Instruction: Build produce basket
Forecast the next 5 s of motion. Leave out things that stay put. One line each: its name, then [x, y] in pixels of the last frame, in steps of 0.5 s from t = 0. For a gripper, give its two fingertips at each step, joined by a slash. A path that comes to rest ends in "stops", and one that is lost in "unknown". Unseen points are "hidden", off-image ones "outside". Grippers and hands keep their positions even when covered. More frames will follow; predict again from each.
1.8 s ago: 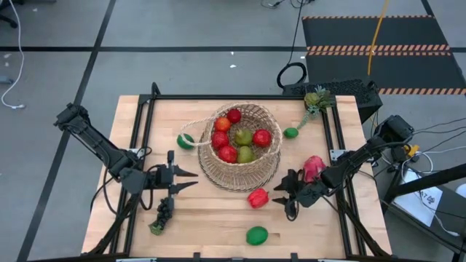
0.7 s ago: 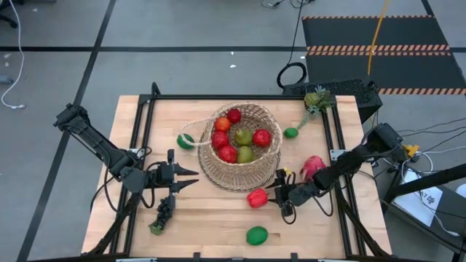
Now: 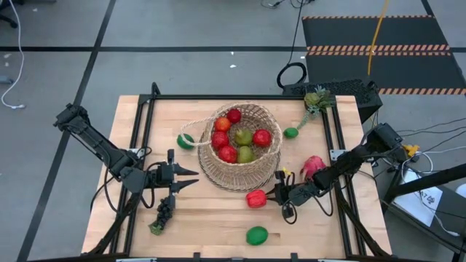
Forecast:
red bell pepper: [256, 199] [253, 199] [258, 196] [263, 193] [267, 190] [267, 191] [267, 192] [268, 197] [266, 191] [264, 184] [265, 181]
robot's right gripper: [266, 198]/[265, 195] [263, 199]/[262, 197] [256, 198]/[255, 196] [268, 186]/[267, 184] [276, 194]/[276, 192] [276, 193]/[276, 191] [276, 193]/[276, 191] [276, 191]/[277, 189] [274, 178]/[274, 177] stops

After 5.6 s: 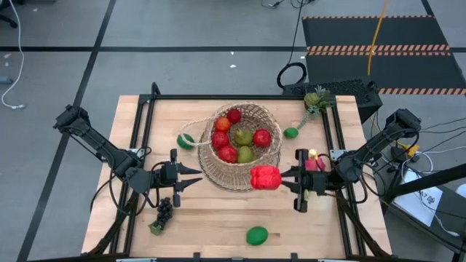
red bell pepper: [266, 178] [264, 170] [260, 156] [254, 138] [249, 125] [246, 116] [248, 119] stops
robot's right gripper: [273, 179]/[274, 177] [273, 177]/[273, 175] [271, 164]/[271, 163] [263, 148]/[264, 146] [249, 126]/[249, 124] [255, 120]/[255, 119] [256, 123]/[257, 122] [256, 121]/[260, 115] [256, 142]/[261, 131] [275, 172]/[280, 160] [278, 193]/[282, 182]

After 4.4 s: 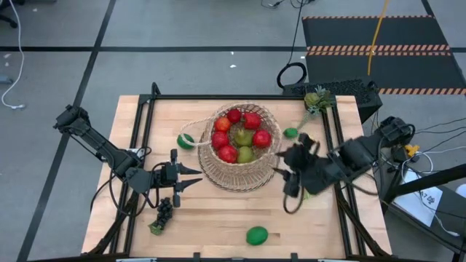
robot's left gripper: [202, 173]/[203, 179] [202, 173]/[203, 179] [202, 174]/[203, 180] [199, 182]/[199, 188] [204, 189]/[204, 195] stops
robot's right gripper: [272, 167]/[276, 155] [279, 191]/[283, 179] [272, 201]/[276, 190] [275, 213]/[275, 201] [301, 209]/[298, 198] [301, 199]/[298, 189] [304, 196]/[300, 186] [309, 199]/[304, 189] [309, 196]/[305, 187] [307, 198]/[303, 192] [306, 195]/[302, 189]

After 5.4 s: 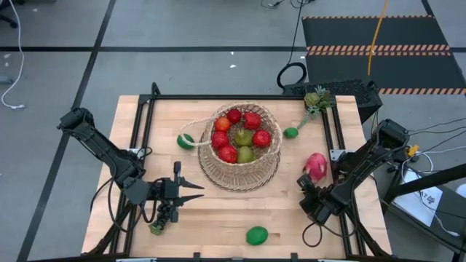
pink dragon fruit: [315, 170] [320, 178] [310, 190] [294, 201] [287, 213] [281, 207] [278, 207] [276, 208] stops
robot's left gripper: [204, 189]/[204, 195] [204, 189]/[204, 196] [204, 195]/[204, 202] [223, 210]/[222, 222] [246, 204]/[246, 223] [264, 197]/[266, 221] [275, 197]/[276, 221] [277, 200]/[277, 218] [278, 203]/[278, 215] [278, 206]/[278, 212] [278, 209]/[278, 214]
robot's right gripper: [305, 193]/[302, 189] [302, 194]/[301, 193] [288, 199]/[288, 198] [279, 205]/[278, 204] [281, 215]/[281, 214] [280, 207]/[280, 206] [274, 205]/[274, 204] [272, 206]/[272, 205] [272, 206]/[272, 205] [272, 206]/[272, 206] [274, 212]/[275, 201]

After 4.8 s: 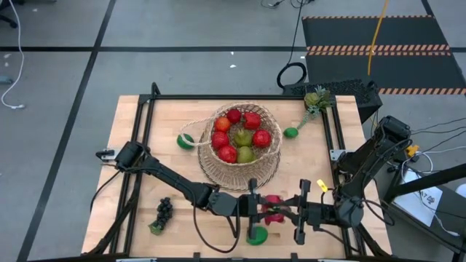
pink dragon fruit: [273, 209] [275, 212] [264, 214] [253, 216] [245, 216] [244, 213] [244, 210] [244, 207] [244, 205] [245, 207] [247, 211]
robot's left gripper: [278, 207]/[278, 212] [277, 210]/[277, 216] [263, 218]/[262, 224] [248, 229]/[246, 233] [245, 230]/[243, 232] [242, 229]/[240, 229] [245, 222]/[243, 223] [245, 222]/[243, 223] [248, 215]/[246, 219] [251, 205]/[251, 210] [251, 201]/[253, 206]
robot's right gripper: [272, 207]/[273, 204] [285, 218]/[287, 201] [297, 214]/[299, 198] stops

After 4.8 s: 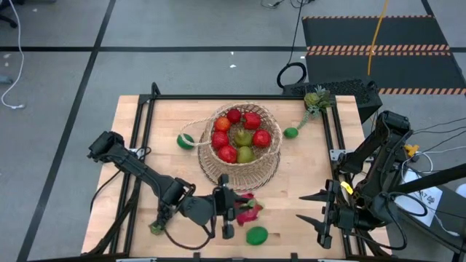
pink dragon fruit: [246, 208] [248, 215] [251, 194] [254, 172] [250, 152] [241, 135] [236, 134] [236, 136] stops
robot's left gripper: [252, 201]/[252, 206] [252, 202]/[254, 206] [253, 200]/[255, 205] [262, 173]/[264, 178] [250, 126]/[252, 131] [240, 118]/[243, 122] [241, 125]/[243, 129] [239, 128]/[242, 133] [239, 130]/[245, 144] [226, 144]/[231, 158] [203, 150]/[207, 159]
robot's right gripper: [297, 214]/[299, 198] [297, 214]/[299, 198] [297, 214]/[299, 198] [296, 215]/[299, 199] [294, 219]/[295, 204] [292, 217]/[294, 202] [292, 217]/[294, 202] [292, 217]/[294, 202] [290, 214]/[292, 199] [290, 205]/[293, 191] [291, 192]/[297, 180]

